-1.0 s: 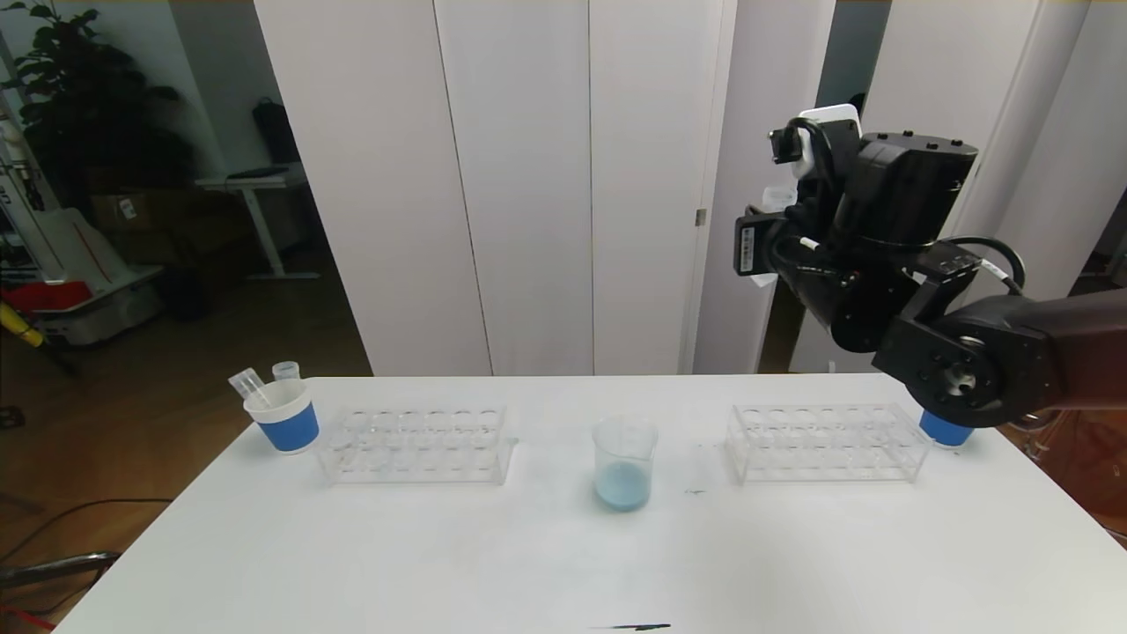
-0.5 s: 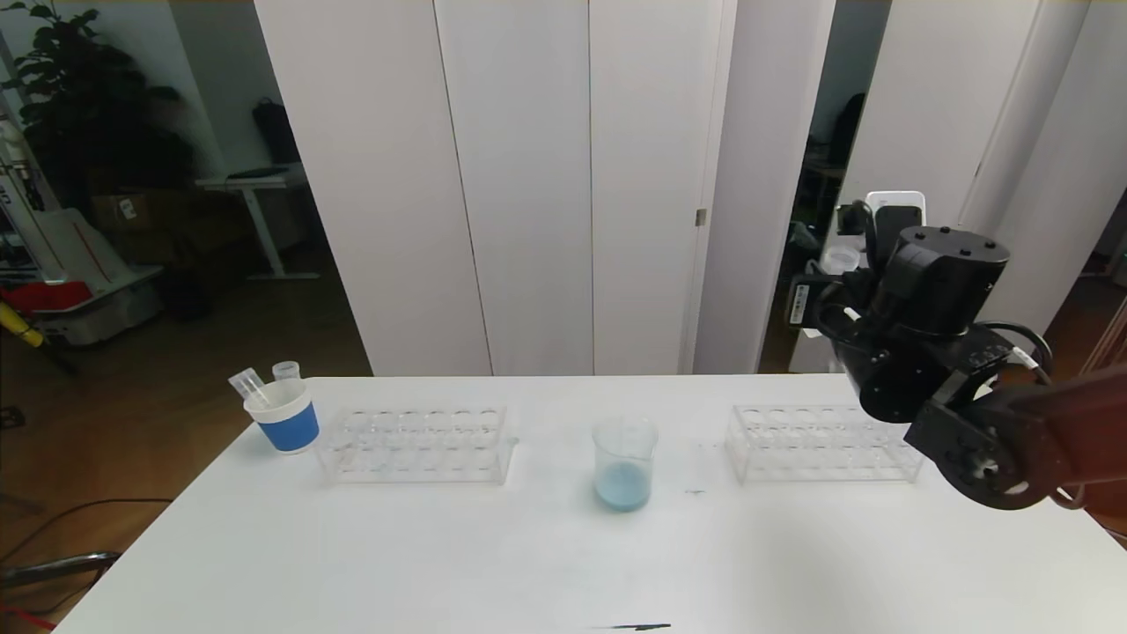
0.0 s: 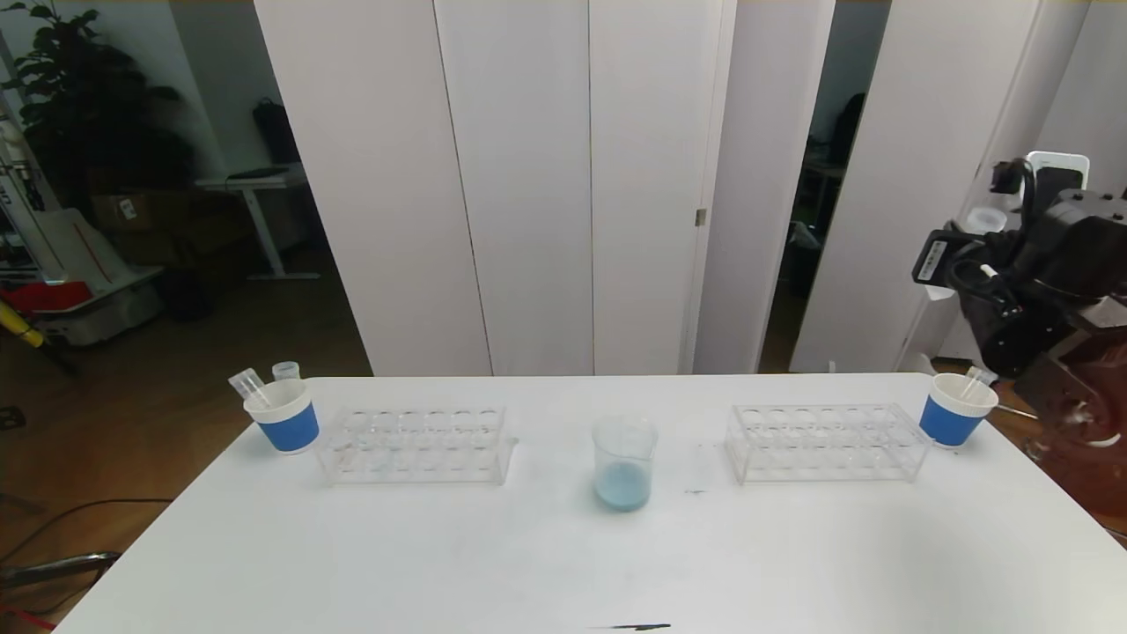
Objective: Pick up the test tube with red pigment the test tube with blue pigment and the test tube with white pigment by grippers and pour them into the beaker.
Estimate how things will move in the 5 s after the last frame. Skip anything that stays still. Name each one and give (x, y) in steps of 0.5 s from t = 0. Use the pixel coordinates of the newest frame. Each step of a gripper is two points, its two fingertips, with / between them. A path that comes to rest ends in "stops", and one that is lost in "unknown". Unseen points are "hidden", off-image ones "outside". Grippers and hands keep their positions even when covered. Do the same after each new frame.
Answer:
clear plastic test tube: (961, 255) (967, 292) (972, 329) (968, 364) (959, 383) (959, 389) (956, 391) (949, 394) stops
black robot gripper: (953, 238)/(990, 245) (959, 275)/(993, 281) (966, 312)/(996, 317) (961, 346)/(991, 350) (952, 364)/(982, 368) (952, 367)/(986, 372) (950, 360)/(999, 367) (947, 350)/(1016, 360) (974, 312)/(1051, 323) outside outside

